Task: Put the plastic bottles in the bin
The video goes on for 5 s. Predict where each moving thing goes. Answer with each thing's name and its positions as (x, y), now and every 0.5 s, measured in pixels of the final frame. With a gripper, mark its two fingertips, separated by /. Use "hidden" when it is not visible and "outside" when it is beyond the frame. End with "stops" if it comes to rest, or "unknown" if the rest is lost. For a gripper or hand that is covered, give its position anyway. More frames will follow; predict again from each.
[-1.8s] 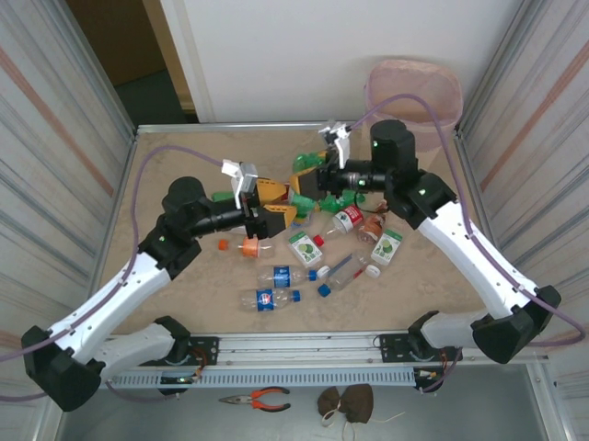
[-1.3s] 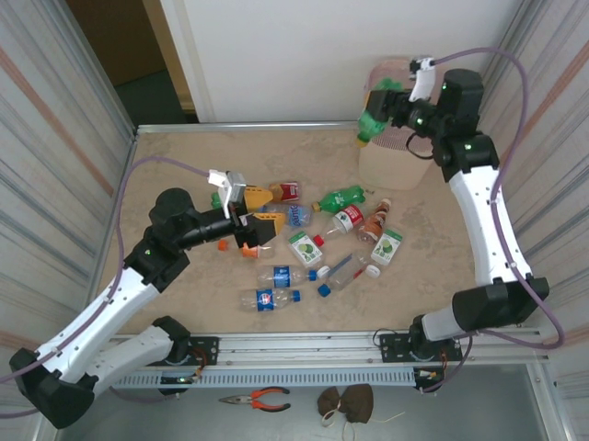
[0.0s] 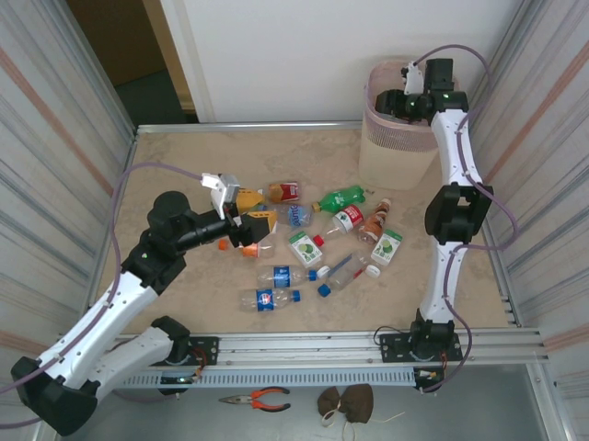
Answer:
clear bottle with orange cap and label: (248, 246) (248, 246) (248, 246) (248, 246) (248, 246) (248, 246) (248, 246) (248, 246) (246, 245) (242, 228) (254, 221)
robot's left gripper: (263, 198)/(276, 216) (262, 199)/(275, 216) (259, 198)/(274, 214) (245, 210)/(263, 214) (215, 231)/(231, 217) (211, 251)/(218, 234) (221, 250)/(225, 236) (223, 251)/(226, 238) (222, 247)/(223, 238) (212, 220)/(215, 212) (229, 174)/(234, 174)
robot's right gripper: (377, 105)/(391, 108) (373, 118)/(390, 122) (375, 110)/(394, 114) (394, 83)/(417, 86) (396, 84)/(422, 86) (395, 107)/(422, 108) (398, 108)/(426, 109) (400, 110)/(428, 111) (403, 110)/(430, 110) (385, 124)/(411, 121) (331, 156)/(350, 142)

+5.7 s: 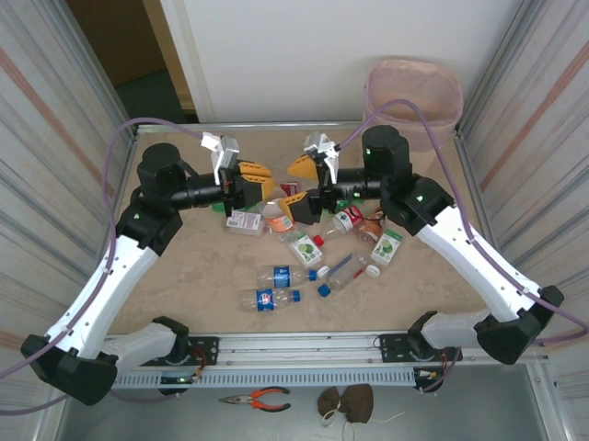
clear bottle with orange cap and label: (276, 216) (279, 211) (279, 211) (291, 190) (341, 145) (407, 96) (426, 94) hidden hidden hidden hidden
robot's left gripper: (271, 176)/(274, 183) (273, 174)/(275, 182) (274, 174)/(276, 183) (265, 164)/(273, 185) (260, 168)/(270, 188) (260, 170)/(269, 190) (258, 174)/(269, 193) (258, 179)/(269, 195) (258, 180)/(269, 195) (253, 179)/(266, 191) (239, 186)/(254, 186)
robot's right gripper: (280, 202)/(289, 172) (265, 213)/(271, 186) (264, 213)/(267, 192) (269, 199)/(275, 181) (323, 137)/(337, 127) (406, 71)/(425, 72) (420, 75)/(439, 78) (410, 119)/(427, 121) (408, 121)/(430, 124) (413, 105)/(437, 108) (416, 87)/(443, 88)

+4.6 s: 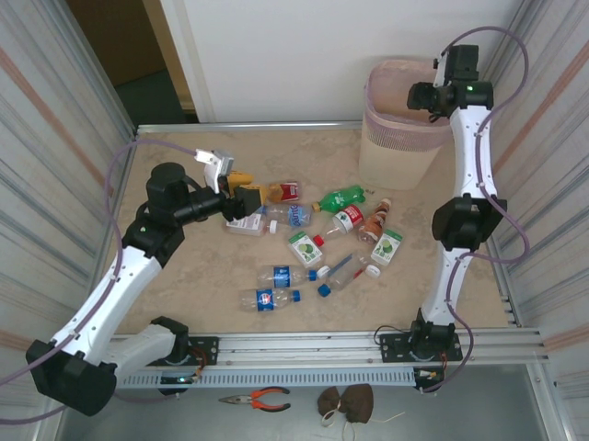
clear square bottle with white cap and label: (249, 223) (249, 223) (249, 223) (250, 223) (250, 222) (250, 224) (249, 226) (247, 233) (247, 240) (246, 221) (244, 197)
robot's left gripper: (253, 179)/(266, 190) (234, 192)/(249, 188) (217, 223)/(230, 207) (225, 233)/(237, 214) (243, 231)/(253, 211) (245, 235)/(255, 213) (246, 237)/(257, 213) (243, 245)/(254, 224) (249, 254)/(261, 232) (252, 254)/(263, 236) (246, 226)/(260, 210)
robot's right gripper: (415, 100)/(440, 102) (416, 88)/(443, 90) (411, 108)/(439, 109) (417, 115)/(446, 116) (423, 118)/(452, 121) (426, 121)/(455, 124) (426, 121)/(455, 123) (427, 120)/(455, 122) (425, 121)/(454, 123) (425, 122)/(454, 124) (421, 121)/(449, 124)

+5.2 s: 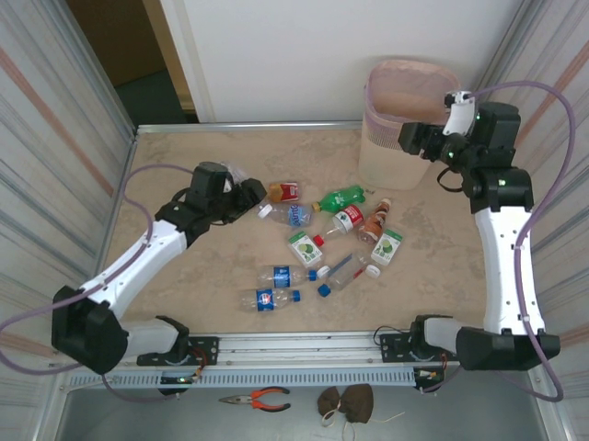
clear square bottle with white cap and label: (243, 187) (270, 170) (283, 181) (290, 187) (331, 155) (381, 114) (419, 82) (411, 90) (404, 96) hidden hidden
robot's left gripper: (248, 204)/(263, 192) (274, 178)/(285, 186) (293, 183)/(293, 208) (303, 195)/(299, 224) (301, 192)/(298, 224) (280, 185)/(287, 220) (278, 187)/(287, 220) (273, 182)/(284, 213) (273, 179)/(284, 208) (270, 178)/(282, 205) (268, 192)/(280, 215)
robot's right gripper: (404, 128)/(427, 129) (345, 151)/(360, 138) (307, 184)/(314, 154) (290, 200)/(291, 174) (290, 198)/(292, 174) (348, 117)/(366, 104) (423, 69)/(438, 81) (428, 76)/(428, 98) (412, 92)/(409, 112) (415, 96)/(410, 125) (431, 66)/(427, 99)

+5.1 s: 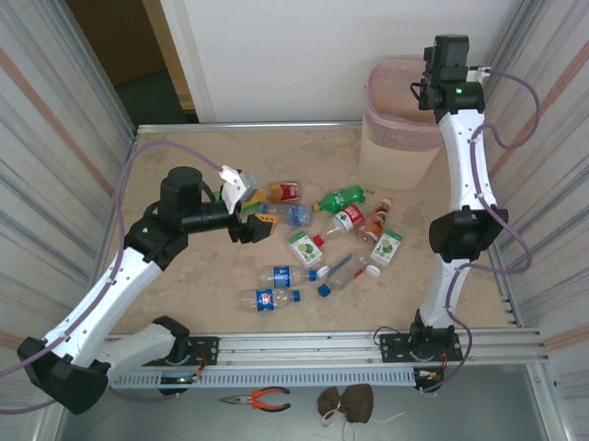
Pepsi bottle with blue cap: (269, 300) (269, 300) (269, 300) (269, 300) (269, 300) (269, 300) (273, 299) (285, 295) (296, 273) (307, 226) (313, 206)
robot's left gripper: (267, 197)/(278, 220) (270, 239)/(281, 261) (261, 275)/(278, 297) (256, 286)/(276, 306) (257, 300)/(277, 321) (253, 311)/(272, 328) (250, 318)/(264, 331) (259, 315)/(272, 329) (284, 278)/(295, 293) (299, 228)/(309, 242) (313, 213)/(322, 228)
robot's right gripper: (434, 60)/(431, 93) (436, 79)/(439, 111) (444, 112)/(448, 143) (446, 124)/(451, 155) (442, 128)/(447, 158) (439, 131)/(444, 161) (439, 132)/(444, 161) (440, 130)/(445, 160) (417, 123)/(427, 145) (359, 132)/(375, 142) (325, 158)/(341, 158)

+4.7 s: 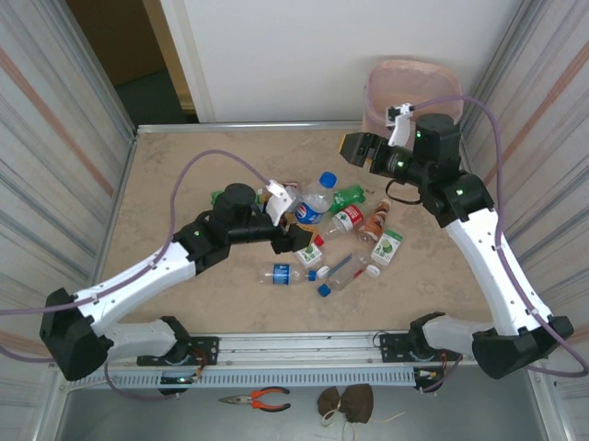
Pepsi bottle with blue cap: (311, 207) (314, 205) (313, 198) (313, 198) (352, 162) (390, 105) (403, 94) (398, 110) (394, 119) hidden hidden
robot's left gripper: (308, 217)/(317, 232) (312, 213)/(320, 228) (308, 208)/(317, 222) (307, 207)/(318, 223) (291, 201)/(306, 220) (279, 205)/(296, 224) (275, 205)/(292, 224) (270, 208)/(288, 225) (267, 216)/(285, 233) (272, 222)/(285, 241) (271, 232)/(280, 253)
robot's right gripper: (341, 143)/(358, 148) (324, 160)/(338, 159) (320, 167)/(333, 165) (323, 165)/(332, 165) (367, 134)/(375, 137) (420, 70)/(427, 74) (429, 64)/(436, 69) (411, 94)/(418, 99) (407, 104)/(420, 114) (420, 94)/(436, 104) (436, 78)/(455, 89)

